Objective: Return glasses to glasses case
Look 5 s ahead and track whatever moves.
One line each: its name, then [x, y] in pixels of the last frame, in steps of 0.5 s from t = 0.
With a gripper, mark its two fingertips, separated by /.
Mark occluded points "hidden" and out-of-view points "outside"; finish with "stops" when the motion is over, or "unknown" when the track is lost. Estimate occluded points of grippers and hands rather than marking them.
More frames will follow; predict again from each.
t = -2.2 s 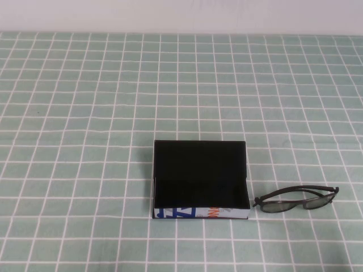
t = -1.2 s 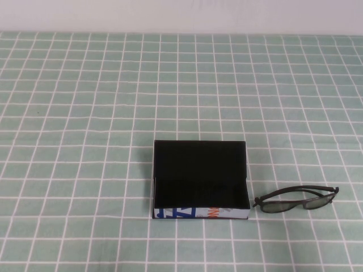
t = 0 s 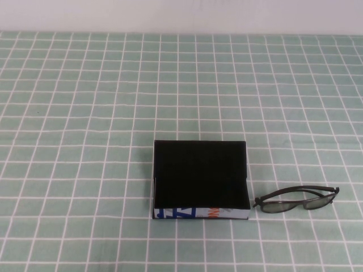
black glasses: [297, 199] [297, 199] [297, 199] [297, 199] [297, 199] [297, 199] [297, 200] [300, 200] [301, 190] [270, 175] [228, 179]
robot's right gripper: outside [322, 208]/[322, 208] [313, 182]/[313, 182] [308, 191]/[308, 187] [302, 206]/[301, 172] [299, 218]/[295, 185] [296, 209]/[294, 189] [296, 208]/[295, 194] [298, 196]/[297, 181] [276, 183]/[277, 167] [213, 177]/[213, 162]

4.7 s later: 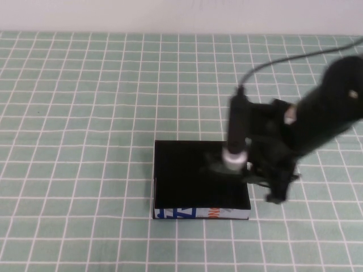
black glasses: [252, 171] [212, 185] [210, 184] [204, 190] [200, 195] stops
robot's left gripper: outside outside outside outside outside outside outside outside outside outside [77, 143]/[77, 143]
robot's right gripper: [246, 178]/[247, 161] [208, 189]/[208, 175] [205, 189]/[205, 175] [207, 197]/[206, 180] [205, 199]/[204, 177] [234, 117]/[235, 116] outside [327, 37]/[327, 37] [326, 28]/[327, 28] [305, 54]/[305, 54] [285, 82]/[285, 82]

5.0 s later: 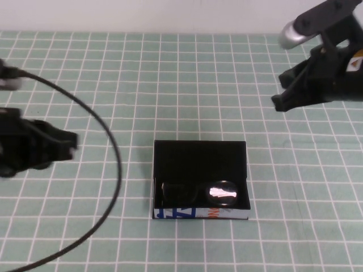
black glasses: [200, 194] [200, 194] [201, 199] [201, 199] [201, 199] [200, 202] [200, 202] [202, 201] [204, 199] stops
black glasses case with printed side: [201, 180] [201, 180] [203, 186] [203, 186] [203, 186] [203, 189] [203, 190] [205, 188] [207, 186] [209, 184] [208, 188]
robot's left gripper: [77, 143]/[77, 143] [171, 184]/[171, 184] [175, 212]/[175, 212] [191, 223]/[191, 223] [186, 236]/[186, 236] [192, 223]/[192, 223] [187, 225]/[187, 225] [191, 221]/[191, 221] stops
robot's right gripper: [285, 82]/[285, 82] [259, 95]/[259, 95] [227, 110]/[227, 110] [221, 123]/[221, 123] [221, 127]/[221, 127] [220, 137]/[220, 137] [219, 147]/[220, 147] [214, 139]/[214, 139] [196, 144]/[196, 144] [199, 111]/[199, 111] [200, 156]/[200, 156]

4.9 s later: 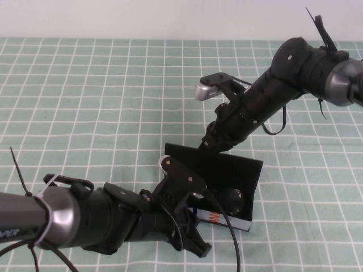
black glasses case with printed side: [209, 187] [207, 192] [204, 196] [203, 194] stops
robot's left gripper: [194, 220]/[194, 220] [193, 219]/[193, 219] [193, 218]/[193, 218] [192, 140]/[192, 140] [112, 158]/[112, 158] [132, 182]/[132, 182] [135, 184]/[135, 184] [129, 177]/[129, 177] [97, 150]/[97, 150] [6, 174]/[6, 174] outside
robot's right gripper: [200, 151]/[200, 150] [195, 173]/[195, 173] [189, 184]/[189, 184] [238, 68]/[239, 68] outside outside outside outside stops

